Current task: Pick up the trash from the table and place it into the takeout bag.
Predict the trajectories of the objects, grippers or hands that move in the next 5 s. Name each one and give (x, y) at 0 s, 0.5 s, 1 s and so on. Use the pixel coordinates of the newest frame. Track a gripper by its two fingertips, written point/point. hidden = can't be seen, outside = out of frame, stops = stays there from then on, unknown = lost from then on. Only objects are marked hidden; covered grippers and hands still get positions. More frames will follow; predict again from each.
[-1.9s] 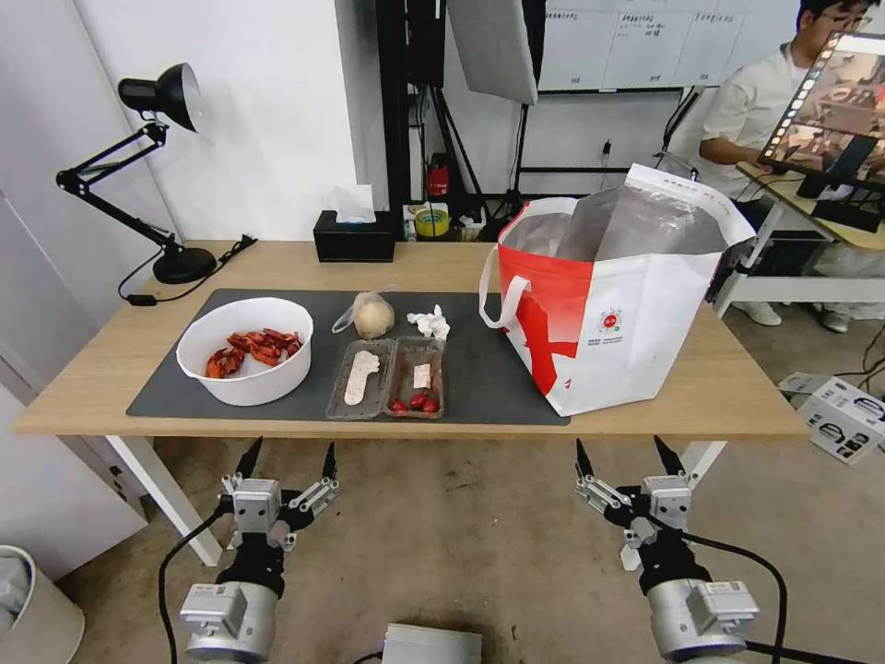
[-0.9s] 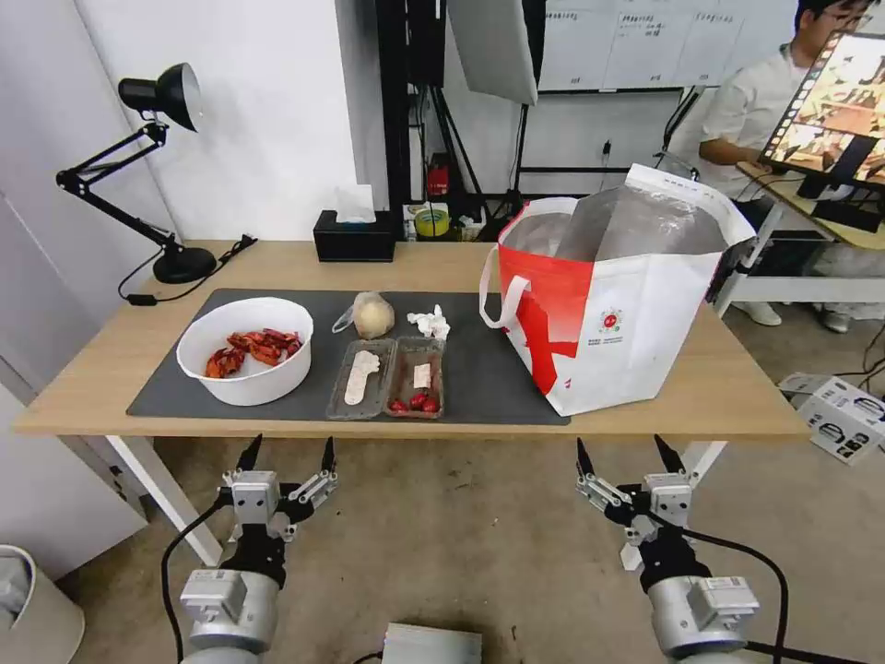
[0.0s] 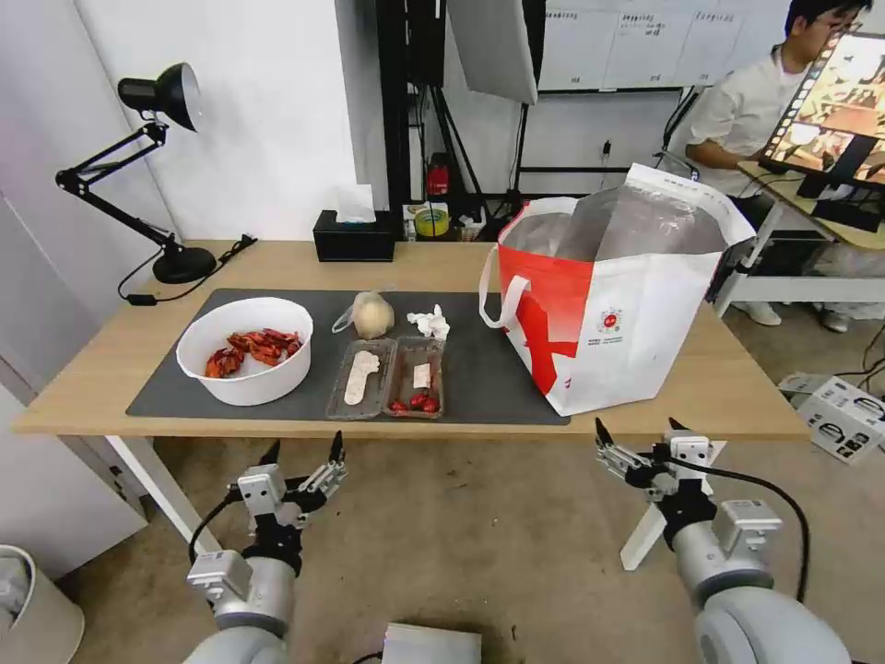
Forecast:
clear plastic clamshell box with cherry tomatoes: (387, 379) (387, 379) (387, 379) (387, 379) (387, 377) (388, 373) (389, 369) (402, 368) (416, 373) stops
robot's left gripper: (276, 446)/(340, 434) (350, 446)/(393, 416) (356, 436)/(386, 399) (379, 431)/(403, 392) (378, 421)/(402, 382) (359, 413)/(383, 375) (350, 399)/(374, 361) (363, 382)/(388, 344) (397, 387)/(422, 353) (419, 393)/(429, 380) (420, 391)/(420, 391)
robot's right gripper: (670, 422)/(598, 422) (633, 412)/(568, 413) (604, 407)/(541, 413) (604, 406)/(541, 413) (610, 404)/(546, 411) (608, 406)/(545, 413) (606, 405)/(542, 412) (606, 405)/(543, 412) (608, 405)/(545, 412) (608, 406)/(544, 413) (574, 393)/(517, 396)

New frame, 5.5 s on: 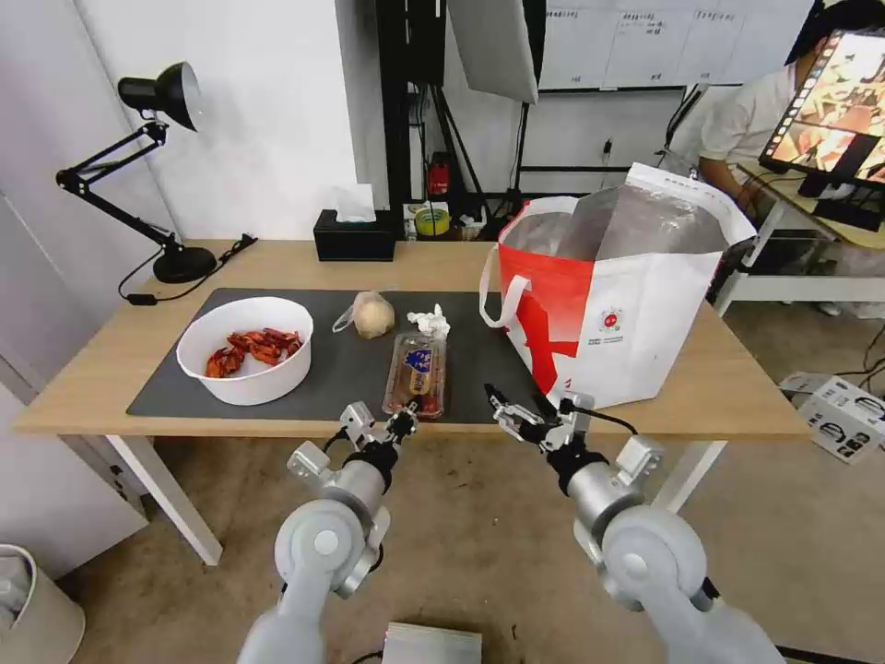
clear plastic clamshell box with cherry tomatoes: (416, 375) (416, 375) (416, 375) (416, 375) (417, 376) (417, 377) (419, 378) (420, 378) (426, 362) (431, 289) (474, 208)
robot's left gripper: (419, 397)/(420, 397) (419, 396)/(419, 396) (419, 395)/(419, 395) (420, 395)/(420, 395) (417, 394)/(417, 394) (416, 396)/(416, 395) (405, 397)/(413, 390) (345, 392)/(376, 373) (267, 400)/(326, 395) (244, 425)/(309, 430) (246, 434)/(311, 438)
robot's right gripper: (533, 398)/(487, 388) (507, 372)/(468, 357) (478, 372)/(439, 356) (461, 377)/(427, 362) (442, 374)/(422, 365) (431, 373)/(429, 372) (432, 373)/(432, 373) (434, 374)/(434, 374) (439, 352)/(439, 352) (436, 298)/(436, 298) (497, 174)/(497, 174)

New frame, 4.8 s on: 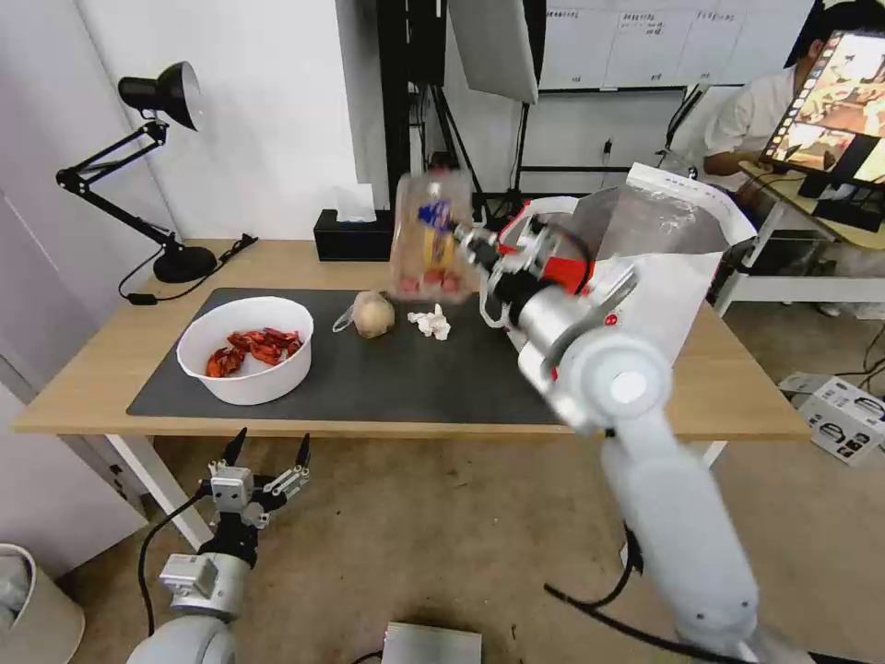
clear plastic clamshell box with cherry tomatoes: (434, 237) (534, 170) (571, 195) (598, 221) (586, 239) hidden hidden hidden hidden hidden hidden
robot's left gripper: (244, 433)/(309, 437) (252, 436)/(317, 440) (256, 439)/(320, 444) (259, 441)/(323, 446) (260, 442)/(324, 446) (260, 441)/(324, 445) (254, 438)/(320, 443) (247, 441)/(314, 445) (243, 446)/(310, 448) stops
robot's right gripper: (456, 212)/(456, 212) (565, 156)/(565, 155) (624, 173)/(624, 173) (629, 210)/(629, 209) (632, 221)/(620, 204) (601, 194)/(571, 151) (543, 260)/(484, 275) (604, 334)/(535, 353) (608, 426)/(542, 439) (609, 458)/(543, 468) (607, 459)/(543, 467)

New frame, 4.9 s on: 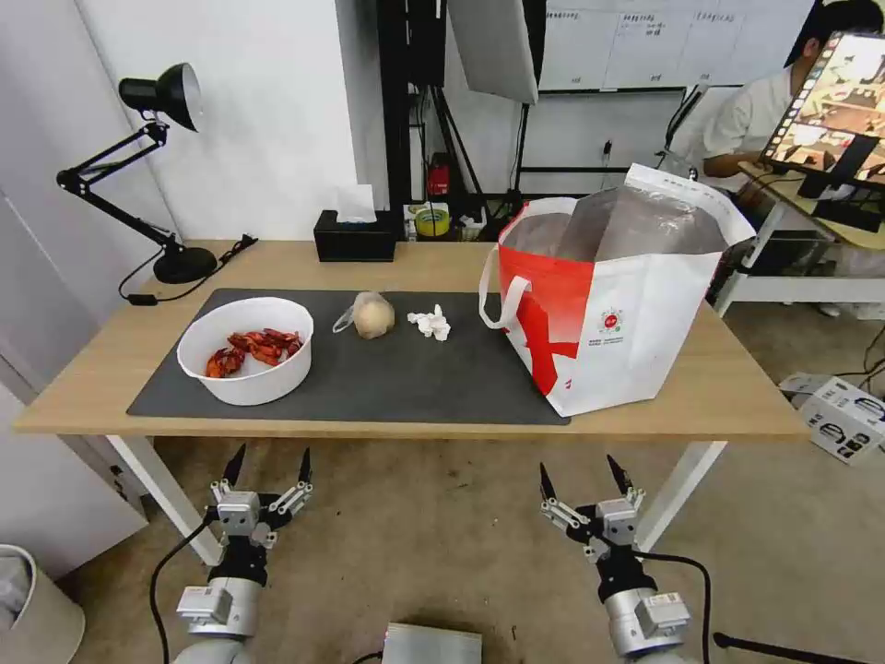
crumpled white tissue: (430, 324) (430, 324) (430, 324) (430, 324) (430, 324) (430, 324) (430, 323) (431, 322) (428, 315) (413, 264) (459, 186)
robot's left gripper: (243, 449)/(309, 451) (239, 449)/(306, 451) (263, 441)/(327, 446) (248, 441)/(313, 445) (242, 440)/(308, 443) (233, 439)/(299, 440) (233, 439)/(300, 441) (235, 441)/(301, 442) (234, 442)/(300, 444) (227, 446)/(294, 447) (227, 445)/(295, 447)
robot's right gripper: (608, 459)/(543, 467) (584, 434)/(520, 443) (538, 387)/(483, 388) (494, 337)/(442, 339) (472, 312)/(422, 316) (455, 317)/(409, 322) (441, 318)/(415, 322) (434, 325)/(434, 325) (439, 323)/(438, 323) (401, 280)/(401, 280) (453, 181)/(453, 181)

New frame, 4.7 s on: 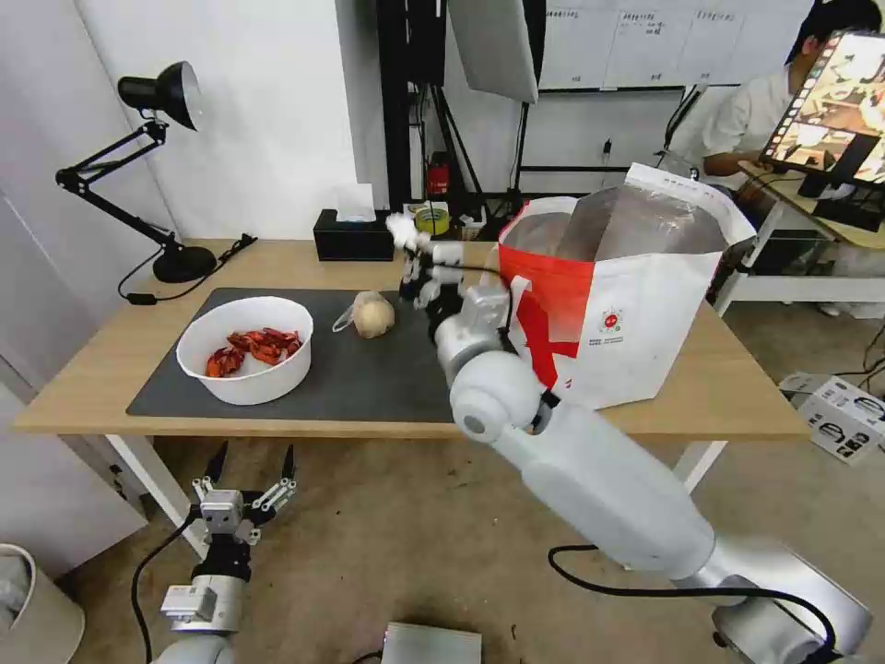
crumpled white tissue: (405, 232) (495, 155) (556, 162) hidden hidden hidden hidden hidden hidden hidden hidden
robot's left gripper: (224, 446)/(292, 447) (229, 446)/(297, 448) (236, 448)/(303, 450) (243, 449)/(309, 452) stops
robot's right gripper: (408, 241)/(408, 241) (501, 167)/(501, 166) (560, 172)/(560, 172) (591, 215)/(591, 215) (594, 232)/(578, 219) (618, 240)/(575, 203) (581, 127)/(518, 95) (563, 205)/(490, 243) (640, 318)/(562, 337) (651, 416)/(575, 423) (646, 453)/(575, 455)

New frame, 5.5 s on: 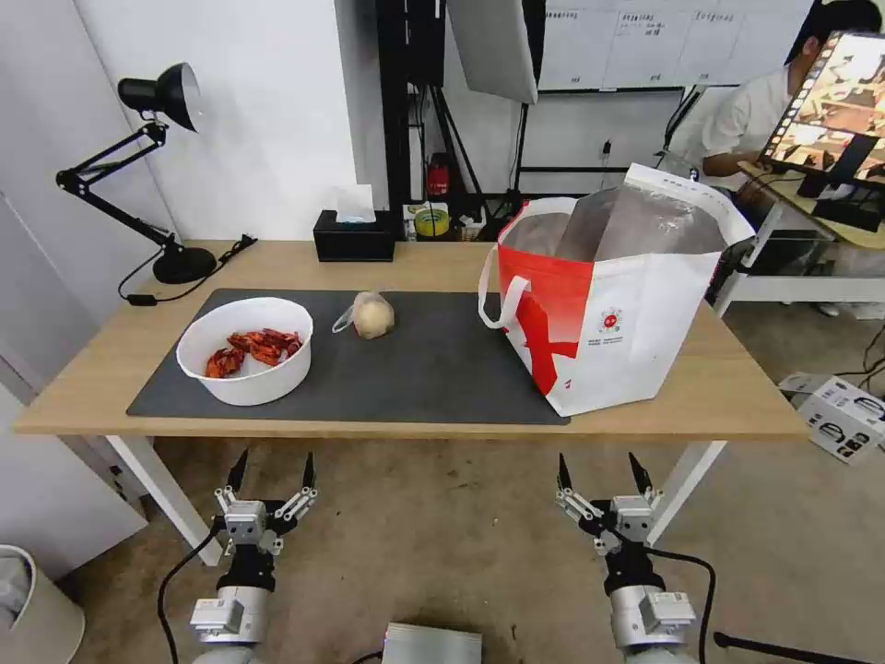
round bun in a plastic bag: (371, 315) (371, 315) (371, 315) (371, 315) (370, 315) (370, 313) (365, 312) (362, 312) (365, 311) (369, 291) (372, 273)
robot's right gripper: (628, 455)/(561, 456) (549, 392)/(486, 399) (470, 370)/(415, 377) (438, 322)/(387, 333) (416, 305)/(369, 320) (402, 305)/(358, 321) (391, 310)/(357, 325) (375, 322)/(365, 327) (372, 326)/(372, 326) (386, 310)/(385, 310) (414, 240)/(414, 240)

